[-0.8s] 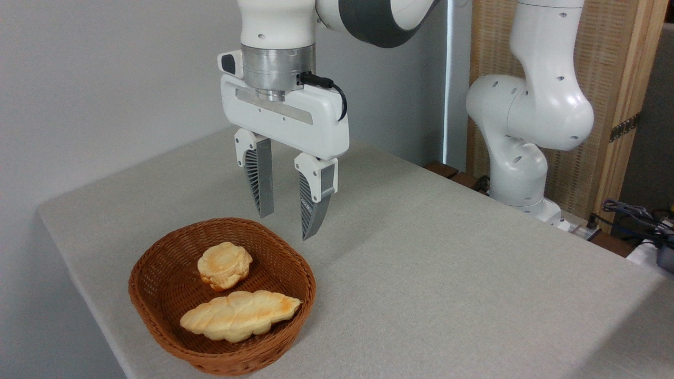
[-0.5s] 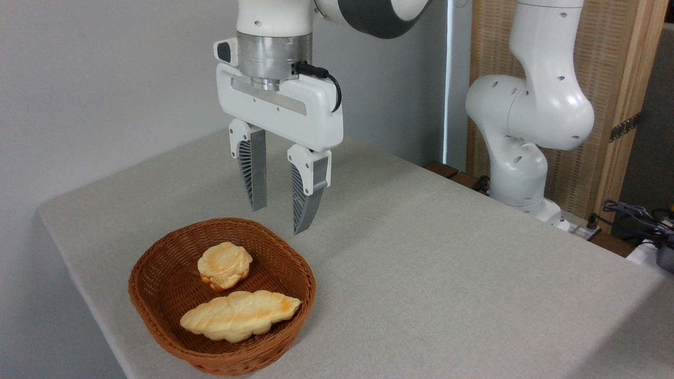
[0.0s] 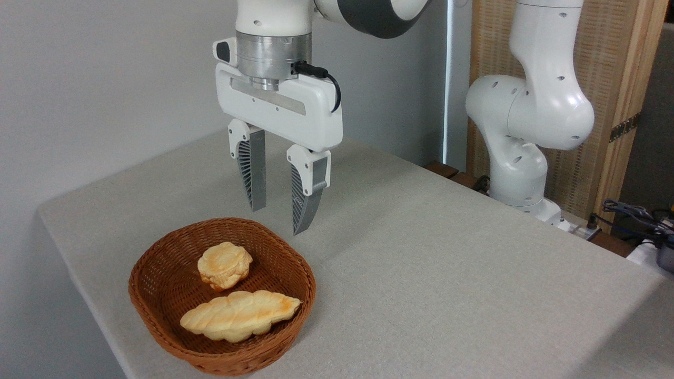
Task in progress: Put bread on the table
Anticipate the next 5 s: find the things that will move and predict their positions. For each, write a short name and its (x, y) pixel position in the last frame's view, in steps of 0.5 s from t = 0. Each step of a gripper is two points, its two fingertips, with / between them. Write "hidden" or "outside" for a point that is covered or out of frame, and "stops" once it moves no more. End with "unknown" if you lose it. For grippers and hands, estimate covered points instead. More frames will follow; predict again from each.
round bread roll: (224, 265) (224, 265) (224, 265) (224, 265) (224, 265) (224, 265) (226, 268) (234, 257) (242, 247) (278, 227) (309, 214)
robot gripper: (256, 211)/(297, 234) (242, 210)/(282, 236) (233, 219)/(267, 245) (225, 234)/(253, 260) (218, 249)/(239, 274) (214, 255)/(236, 280) (218, 260)/(236, 282) (225, 248)/(243, 268) (232, 235)/(251, 253) (268, 217)/(286, 232) (300, 206)/(316, 219)

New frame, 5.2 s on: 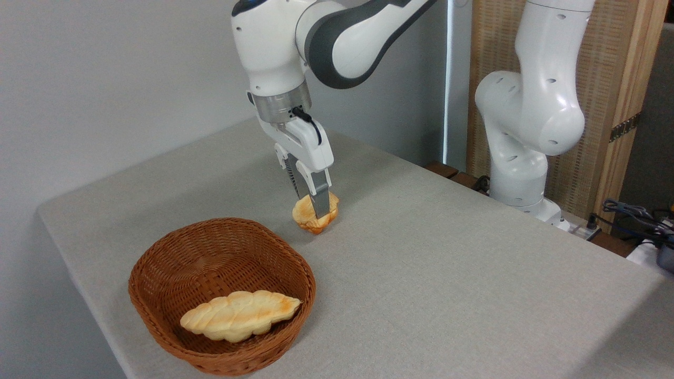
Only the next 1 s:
robot gripper: (306, 204)/(322, 218) (296, 203)/(319, 223) (258, 196)/(290, 220)

